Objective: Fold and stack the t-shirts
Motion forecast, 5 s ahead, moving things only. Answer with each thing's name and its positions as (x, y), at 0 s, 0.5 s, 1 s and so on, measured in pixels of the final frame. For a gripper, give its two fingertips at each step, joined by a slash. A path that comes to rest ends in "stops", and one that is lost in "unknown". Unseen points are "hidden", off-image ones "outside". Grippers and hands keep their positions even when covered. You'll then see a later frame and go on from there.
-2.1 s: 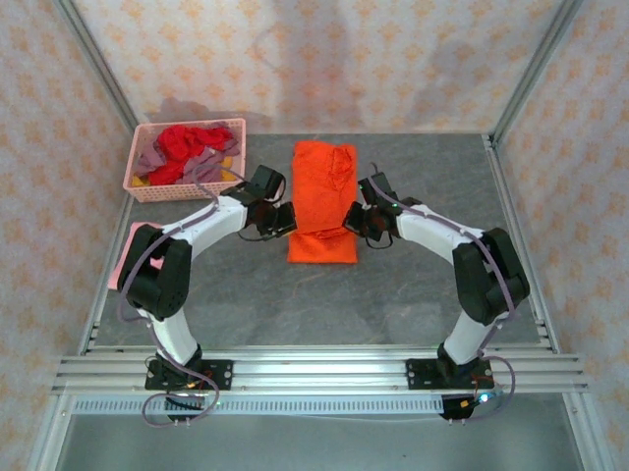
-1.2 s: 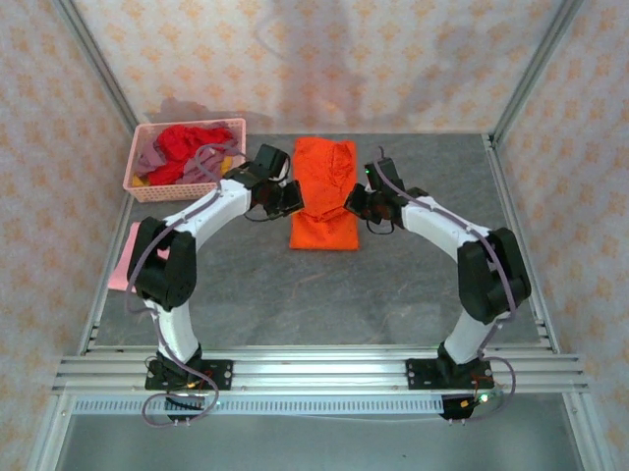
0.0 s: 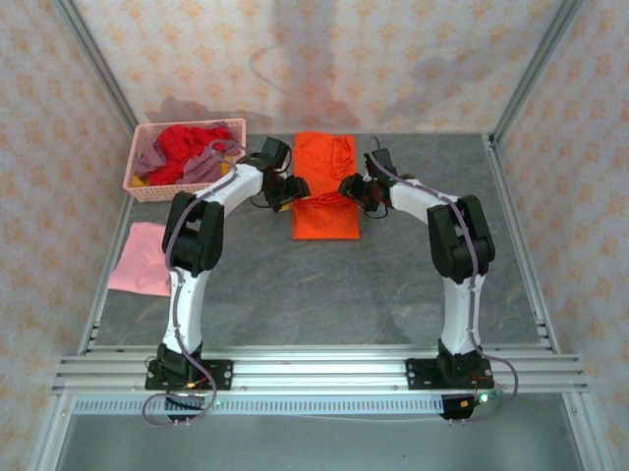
orange t-shirt: (325, 186) (325, 186) (325, 186) (331, 217) (328, 232) stops
robot's left gripper: (291, 204)/(308, 196) (295, 196)/(302, 192) (310, 222)/(314, 220) (304, 260)/(308, 258) (298, 269)/(303, 267) (298, 269)/(303, 267) (299, 268)/(303, 266) (298, 268)/(302, 266) (297, 267)/(301, 265) (295, 261)/(304, 257) (254, 231)/(278, 217)
robot's right gripper: (339, 194)/(352, 199) (334, 193)/(346, 196) (328, 213)/(338, 216) (334, 254)/(345, 256) (322, 259)/(333, 260) (312, 247)/(322, 249) (319, 203)/(330, 205) (299, 237)/(309, 238) (298, 220)/(308, 223) (326, 204)/(343, 205) (318, 235)/(329, 234)

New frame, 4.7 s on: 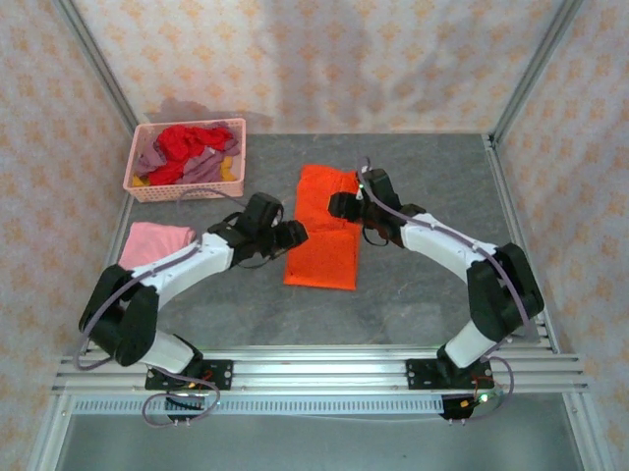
orange t-shirt: (326, 228) (327, 227) (328, 228) (330, 233) (331, 238) (332, 247) (332, 252) (332, 252) (332, 250) (333, 245) (334, 242)
robot's left gripper: (290, 244)/(305, 236) (251, 235)/(277, 220) (263, 231)/(291, 216) (280, 211)/(307, 198) (267, 210)/(294, 195) (272, 219)/(299, 206) (284, 214)/(308, 205) (286, 211)/(310, 201) (285, 215)/(310, 205) stops
robot's right gripper: (330, 209)/(347, 208) (330, 237)/(339, 238) (342, 239)/(350, 238) (307, 248)/(333, 234) (306, 260)/(329, 245) (311, 285)/(333, 267) (317, 314)/(322, 280) (330, 324)/(327, 295) (328, 321)/(326, 299) (326, 307)/(326, 286) (321, 306)/(320, 284)

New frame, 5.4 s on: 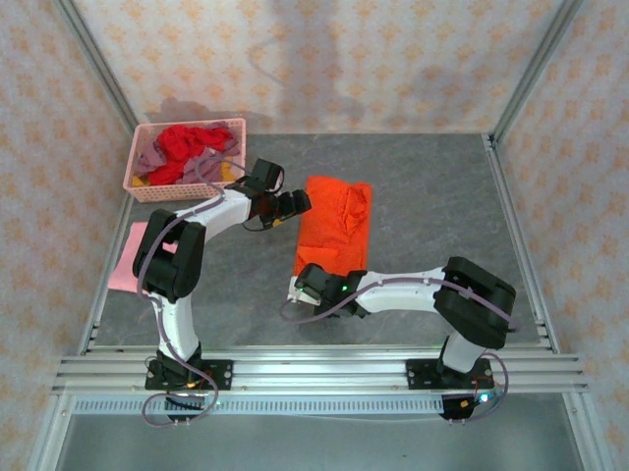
orange t-shirt: (334, 240) (329, 250) (332, 254) (332, 253) (332, 255) (331, 256) (331, 250) (329, 243) (329, 237) stops
robot's left gripper: (285, 218)/(309, 208) (285, 220)/(309, 209) (287, 219)/(309, 207) (299, 227)/(307, 222) (305, 227)/(305, 227) (301, 238)/(301, 238) stops
robot's right gripper: (321, 297)/(321, 296) (323, 303)/(323, 303) (328, 310)/(328, 310) (329, 309)/(329, 309) (332, 312)/(332, 312) (331, 293)/(331, 293) (329, 243)/(329, 243) (320, 217)/(320, 217) (312, 211)/(312, 211) (308, 214)/(308, 207) (312, 214)/(316, 188)

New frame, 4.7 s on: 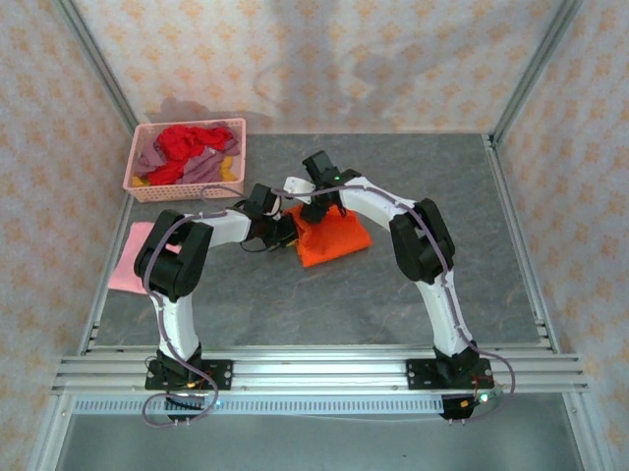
orange t-shirt: (328, 234) (328, 234) (327, 233) (327, 235) (327, 247) (330, 253) (326, 269) (325, 272) (327, 267) (328, 260) (328, 259)
robot's left gripper: (301, 238)/(301, 238) (301, 238)/(301, 238) (283, 247)/(296, 239) (263, 242)/(285, 229) (276, 244)/(298, 235) (300, 252)/(300, 252) (291, 273)/(295, 272) (286, 247)/(298, 242) (295, 241)/(295, 241) (292, 230)/(302, 227) (292, 238)/(302, 234)
robot's right gripper: (306, 217)/(307, 196) (317, 201)/(326, 175) (334, 202)/(357, 192) (337, 221)/(352, 217) (344, 254)/(350, 253) (348, 261)/(355, 261) (349, 269)/(362, 270) (341, 243)/(356, 241) (346, 241)/(346, 241) (348, 231)/(348, 231) (347, 232)/(347, 232)

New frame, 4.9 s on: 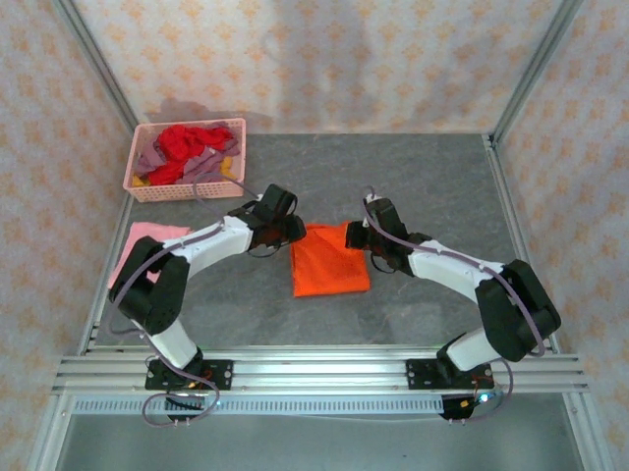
orange t-shirt: (328, 259) (328, 258) (329, 249) (328, 241) (325, 239) (324, 239) (324, 239) (318, 241) stops
robot's left gripper: (292, 235)/(302, 232) (298, 236)/(298, 236) (295, 223)/(295, 223) (292, 226)/(292, 226) (278, 224)/(303, 216) (291, 217)/(296, 215) (299, 232)/(303, 230) (283, 231)/(300, 224) (203, 227)/(233, 209) (149, 271)/(164, 243) (168, 275)/(180, 250)
robot's right gripper: (347, 232)/(347, 232) (347, 233)/(347, 233) (349, 216)/(349, 216) (343, 212)/(345, 212) (340, 199)/(358, 196) (319, 203)/(328, 201) (326, 206)/(335, 205) (341, 204)/(358, 204) (323, 231)/(341, 227) (318, 239)/(336, 234) (318, 240)/(337, 235)

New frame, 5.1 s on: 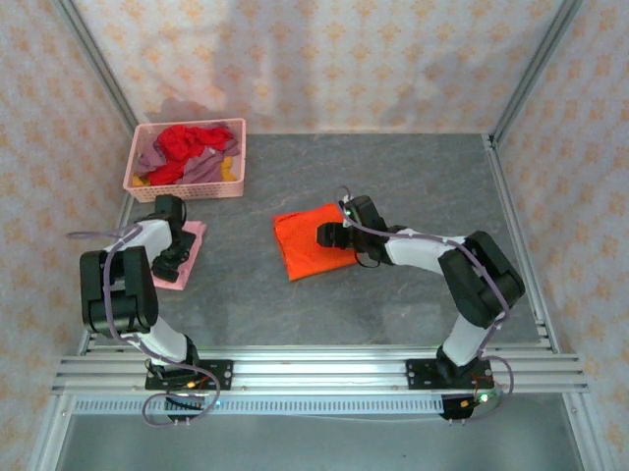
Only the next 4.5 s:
orange t-shirt: (314, 242) (314, 242) (314, 242) (314, 242) (306, 244) (303, 244) (302, 244) (301, 244) (301, 243) (288, 241)
folded pink t-shirt: (162, 253) (181, 240) (191, 234) stops
robot's left gripper: (173, 272)/(186, 247) (201, 256)/(207, 229) (199, 254)/(207, 221) (210, 238)/(237, 216) (249, 252)/(280, 241) (261, 246)/(290, 241) (266, 244)/(285, 238) (269, 246)/(286, 240) (280, 243)/(281, 243) (266, 235)/(266, 235)
robot's right gripper: (318, 240)/(337, 235) (318, 239)/(337, 235) (318, 235)/(337, 230) (334, 237)/(346, 236) (318, 248)/(334, 248) (327, 234)/(343, 235) (319, 232)/(332, 232) (326, 241)/(338, 242) (324, 241)/(336, 242) (311, 244)/(327, 243)

